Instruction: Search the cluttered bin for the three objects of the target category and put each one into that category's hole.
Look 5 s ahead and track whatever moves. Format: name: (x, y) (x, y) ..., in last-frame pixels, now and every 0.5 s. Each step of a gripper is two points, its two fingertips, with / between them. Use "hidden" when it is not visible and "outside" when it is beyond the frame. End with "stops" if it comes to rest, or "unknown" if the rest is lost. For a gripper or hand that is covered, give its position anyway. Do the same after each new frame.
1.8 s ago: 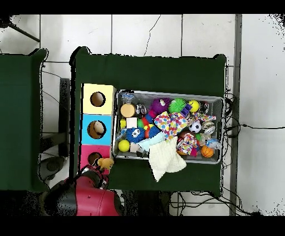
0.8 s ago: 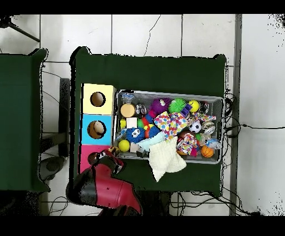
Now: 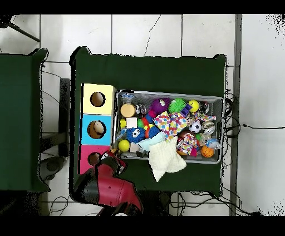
tan plush bear: (114, 154) (114, 153) (107, 163) (98, 171) (96, 171) (97, 168) (99, 166) (99, 164) (99, 163) (98, 161) (98, 159)
gripper: (122, 152)/(122, 152) (122, 151)/(122, 151) (112, 163)/(112, 163) (101, 174)/(101, 174) (100, 171)/(100, 171) (102, 168)/(102, 168) (103, 165)/(103, 165) (102, 163)/(102, 163) (103, 162)/(103, 162) (102, 158)/(102, 158) (101, 154)/(101, 154)

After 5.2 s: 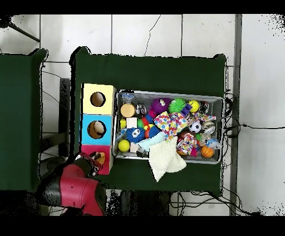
tan plush bear: (98, 158) (98, 156) (98, 154) (98, 154) (98, 154) (96, 154) (94, 153) (95, 152) (96, 152) (98, 154) (98, 154)
gripper: (100, 154)/(100, 154) (101, 152)/(101, 152) (101, 148)/(101, 148) (101, 148)/(101, 148) (101, 148)/(101, 148) (99, 148)/(99, 148) (97, 149)/(97, 149) (100, 149)/(100, 149) (103, 151)/(103, 151) (104, 154)/(104, 154) (103, 154)/(103, 154)

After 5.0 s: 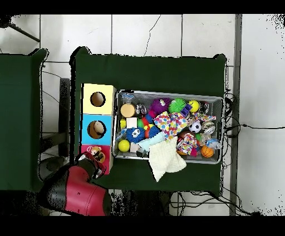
gripper: (103, 154)/(103, 154) (101, 155)/(101, 155) (97, 157)/(97, 157) (97, 156)/(97, 156) (102, 152)/(102, 152) (105, 149)/(105, 149) (104, 150)/(104, 150) (104, 150)/(104, 150) (103, 151)/(103, 151) (102, 153)/(102, 153) (102, 153)/(102, 153)

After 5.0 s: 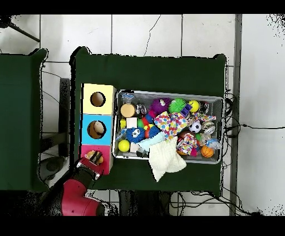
gripper: (102, 153)/(102, 153) (102, 153)/(102, 153) (101, 154)/(101, 154) (102, 159)/(102, 159) (102, 159)/(102, 159) (103, 159)/(103, 159) (103, 157)/(103, 157) stops

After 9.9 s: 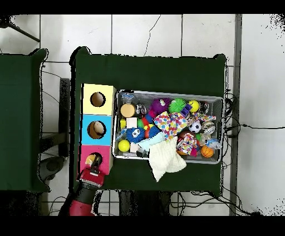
gripper: (101, 157)/(101, 157) (102, 156)/(102, 156) (101, 157)/(101, 157) (101, 157)/(101, 157) (101, 158)/(101, 158) (99, 159)/(99, 159) (99, 160)/(99, 160) (97, 161)/(97, 161) stops

